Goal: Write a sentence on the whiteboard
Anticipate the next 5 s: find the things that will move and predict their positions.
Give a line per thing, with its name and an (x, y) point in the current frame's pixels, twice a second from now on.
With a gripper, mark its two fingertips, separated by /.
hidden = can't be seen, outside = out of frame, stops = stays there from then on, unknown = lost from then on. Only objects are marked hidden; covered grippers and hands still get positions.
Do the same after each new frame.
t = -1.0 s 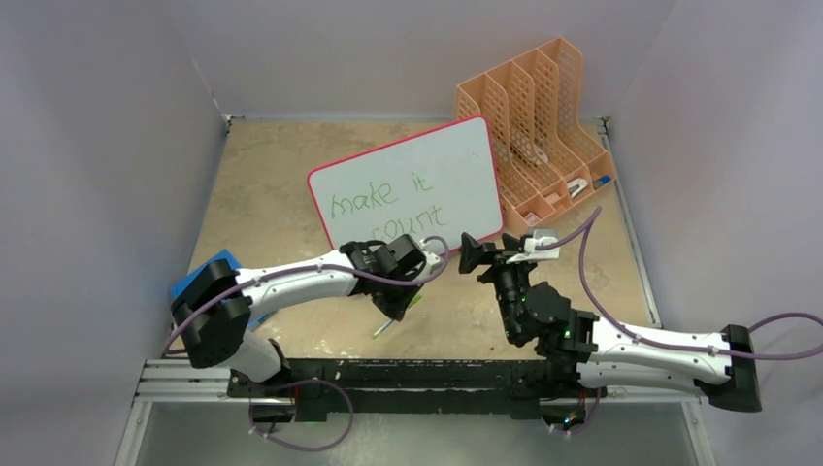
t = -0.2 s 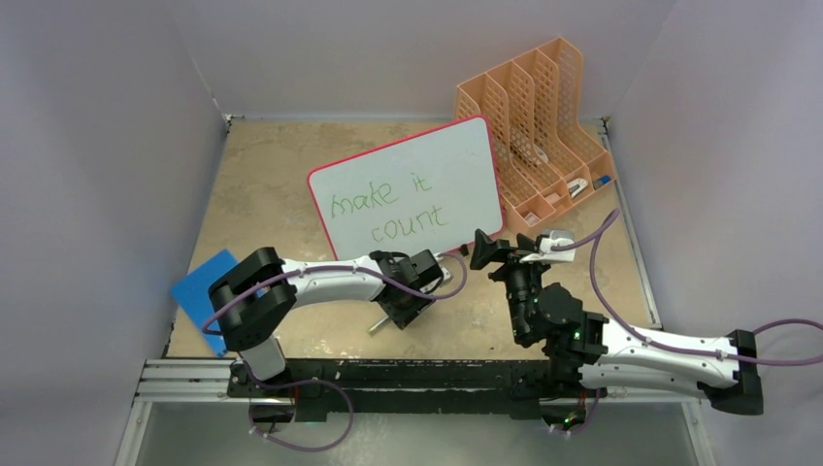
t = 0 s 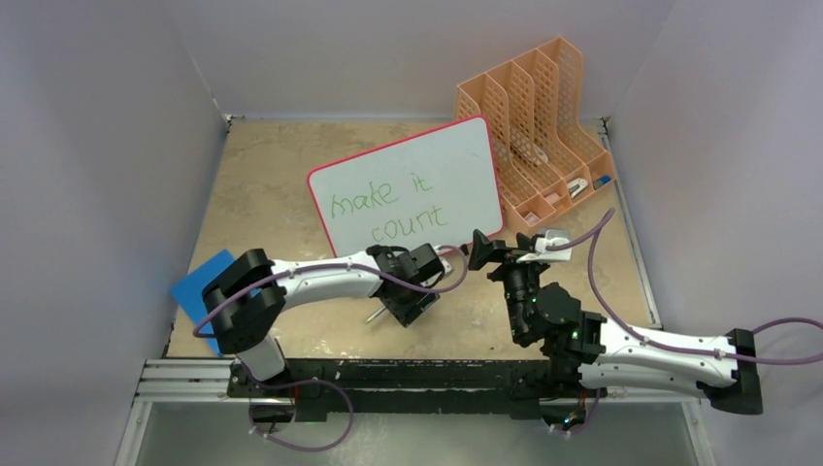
green-capped marker: (388, 305) (391, 309) (393, 314) (393, 316) (390, 314) (393, 321) (402, 319) (414, 311) (422, 304) (429, 306) (432, 312)
robot's left gripper: (391, 302)/(407, 321) (399, 298)/(416, 316) (394, 313)/(410, 328) (393, 314)/(410, 331) (391, 314)/(412, 334) (396, 324)/(417, 343) (402, 318)/(423, 335) (419, 308)/(437, 327) (426, 303)/(445, 320) (429, 304)/(447, 321) (422, 299)/(444, 316)
robot's right gripper: (477, 229)/(516, 231) (471, 225)/(511, 226) (453, 236)/(491, 235) (452, 235)/(489, 235) (450, 234)/(487, 233) (458, 230)/(491, 231) (447, 255)/(475, 257) (429, 272)/(451, 273) (430, 284)/(442, 285) (433, 285)/(436, 285) (436, 291)/(441, 292)

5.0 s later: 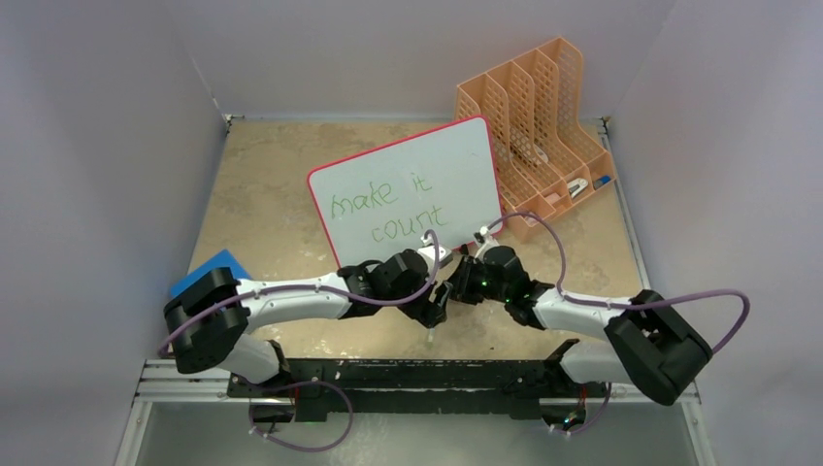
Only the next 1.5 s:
robot's left gripper: (423, 300)/(445, 317) (412, 267)/(440, 280) (334, 229)/(375, 234) (253, 229)/(293, 233)
robot's right gripper: (436, 290)/(440, 290) (436, 288)/(451, 292) (479, 215)/(510, 225) (550, 191)/(588, 211)

